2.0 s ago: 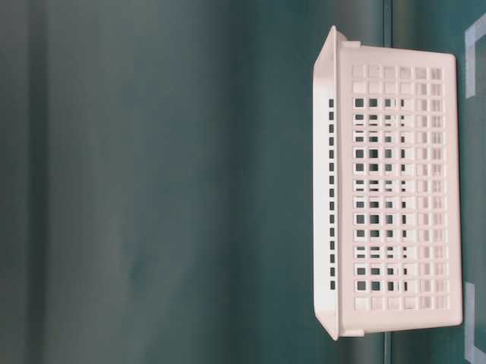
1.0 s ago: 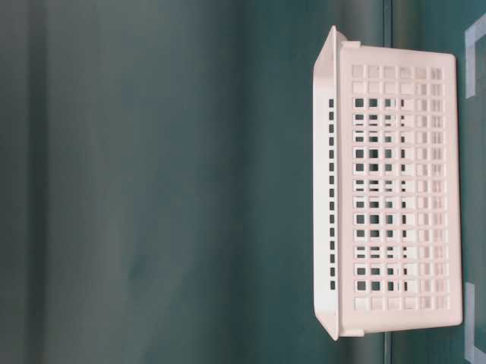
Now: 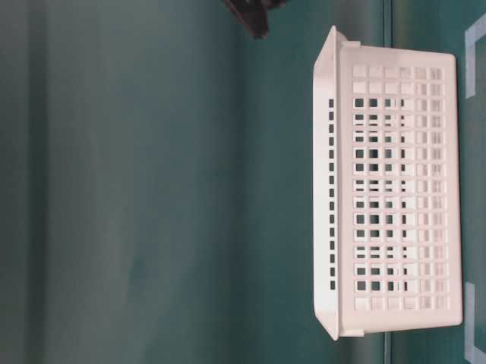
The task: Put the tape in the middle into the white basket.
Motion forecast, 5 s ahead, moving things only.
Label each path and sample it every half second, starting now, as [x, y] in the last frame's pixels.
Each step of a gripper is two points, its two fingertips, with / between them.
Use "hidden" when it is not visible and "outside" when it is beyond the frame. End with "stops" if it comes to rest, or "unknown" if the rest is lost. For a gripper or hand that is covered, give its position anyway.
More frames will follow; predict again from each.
black robot gripper: [261, 36]/[282, 5] [310, 66]/[338, 38] [354, 95]/[390, 69] [400, 115]/[443, 92] [440, 135]/[470, 114] [474, 155]/[484, 137] [484, 174]/[484, 159] [484, 181]/[484, 169] [484, 185]/[484, 176] [484, 191]/[484, 186] [484, 196]/[484, 196]

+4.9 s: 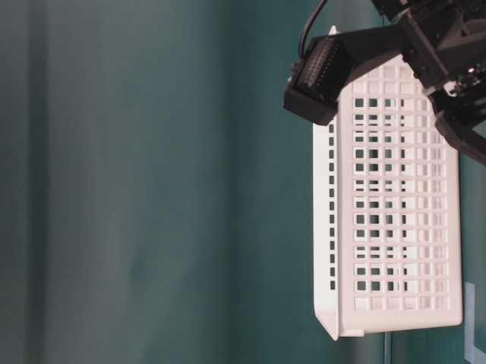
mint green correction tape: hidden hidden hidden [408, 187] [365, 183] [311, 178] [292, 173] [287, 163] [282, 149] [280, 138] [329, 135]
black robot gripper: [484, 196]/[484, 196] [484, 199]/[484, 199] [455, 198]/[460, 199] [423, 197]/[433, 199] [368, 193]/[377, 196] [312, 188]/[317, 191] [293, 184]/[295, 188] [289, 176]/[290, 179] [284, 163]/[285, 166] [282, 153]/[283, 156] [278, 151]/[280, 154]

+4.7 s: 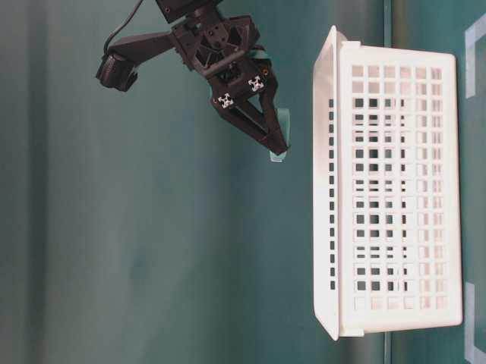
mint green correction tape: [279, 135] [365, 135] [434, 136] stops
black robot gripper: [281, 149]/[283, 152] [275, 152]/[278, 156] [270, 146]/[274, 150] [263, 105]/[268, 108] [257, 65]/[263, 66] [251, 32]/[258, 32] outside outside outside outside outside

